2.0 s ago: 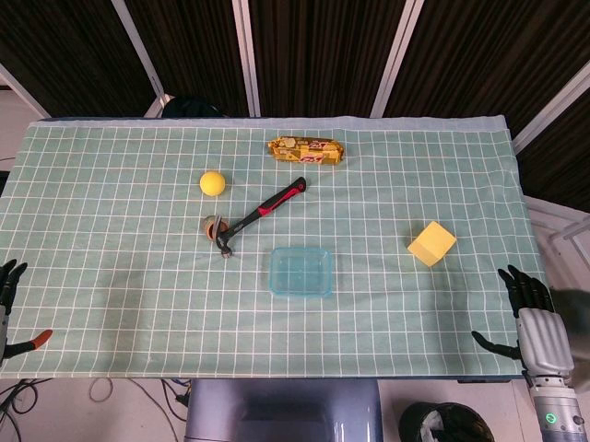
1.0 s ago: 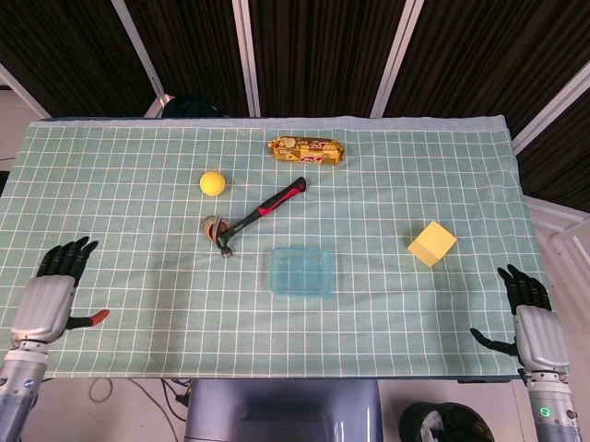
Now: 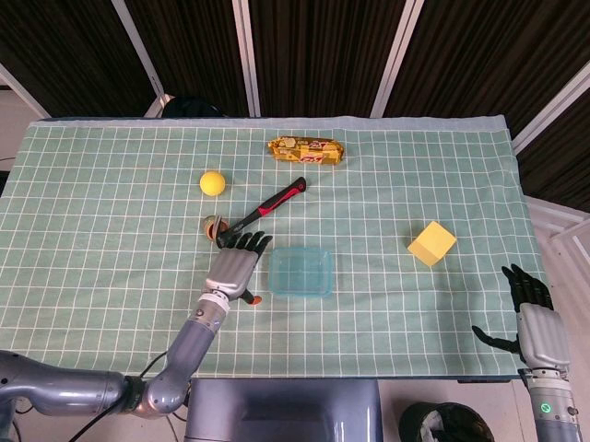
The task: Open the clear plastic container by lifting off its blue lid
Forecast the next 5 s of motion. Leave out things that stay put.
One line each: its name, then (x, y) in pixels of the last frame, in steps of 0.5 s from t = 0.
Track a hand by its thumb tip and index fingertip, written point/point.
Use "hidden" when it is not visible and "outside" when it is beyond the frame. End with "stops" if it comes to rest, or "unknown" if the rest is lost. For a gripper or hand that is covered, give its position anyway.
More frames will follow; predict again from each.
blue plastic lid: (301, 272) (301, 272) (305, 271) (298, 275) (283, 287) (283, 292) (292, 299) (297, 304) stops
clear plastic container: (301, 273) (301, 273) (305, 272) (298, 276) (283, 288) (283, 293) (292, 300) (297, 304) stops
left robot hand: (260, 299)/(272, 237) (283, 304)/(294, 244) (298, 301)/(307, 243) (289, 302)/(303, 248) (265, 311)/(290, 260) (263, 315)/(292, 266) (271, 320)/(301, 272) (276, 323)/(306, 275) stops
right robot hand: (473, 327)/(502, 267) (472, 327)/(502, 267) (472, 328)/(501, 268) (471, 330)/(501, 270) (450, 327)/(472, 265) (390, 329)/(400, 264) (337, 341)/(341, 276) (317, 346)/(324, 282) (310, 343)/(320, 280) (307, 340)/(320, 278) (307, 339)/(321, 277)

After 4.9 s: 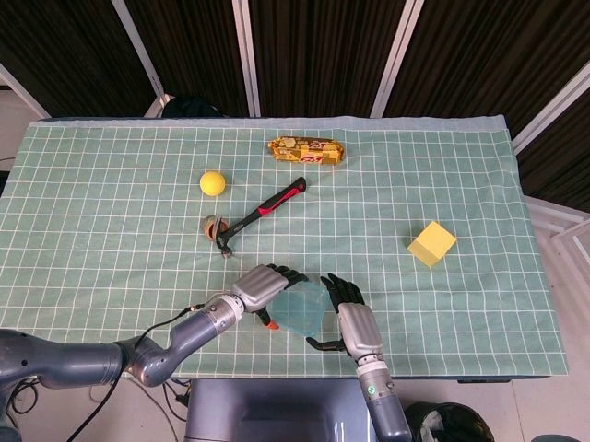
right robot hand: (307, 339)/(321, 277) (309, 337)/(323, 274) (304, 335)/(324, 273) (305, 333)/(322, 270) (304, 332)/(320, 268) (301, 329)/(317, 264) (304, 331)/(318, 267) (307, 331)/(320, 267) (312, 327)/(325, 263) (311, 320)/(324, 260) (309, 316)/(320, 264)

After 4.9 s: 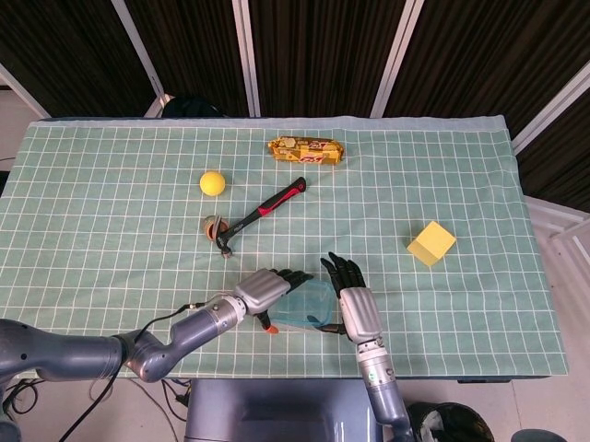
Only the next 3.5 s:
blue plastic lid: (303, 301) (304, 298) (306, 295) (308, 294) (312, 291) (320, 280) (340, 267) (361, 259)
clear plastic container: (301, 308) (298, 309) (296, 310) (294, 311) (282, 325) (263, 342) stops
left robot hand: (277, 331)/(313, 276) (275, 327)/(310, 274) (272, 322)/(307, 270) (268, 315)/(301, 261) (261, 308)/(293, 252) (257, 304)/(288, 248) (247, 298)/(276, 239) (235, 291)/(262, 229)
right robot hand: (308, 317)/(321, 259) (313, 312)/(319, 286) (316, 308)/(318, 301) (315, 303)/(320, 294) (317, 290)/(328, 281) (324, 277)/(336, 268) (343, 263)/(353, 251) (362, 255)/(368, 236)

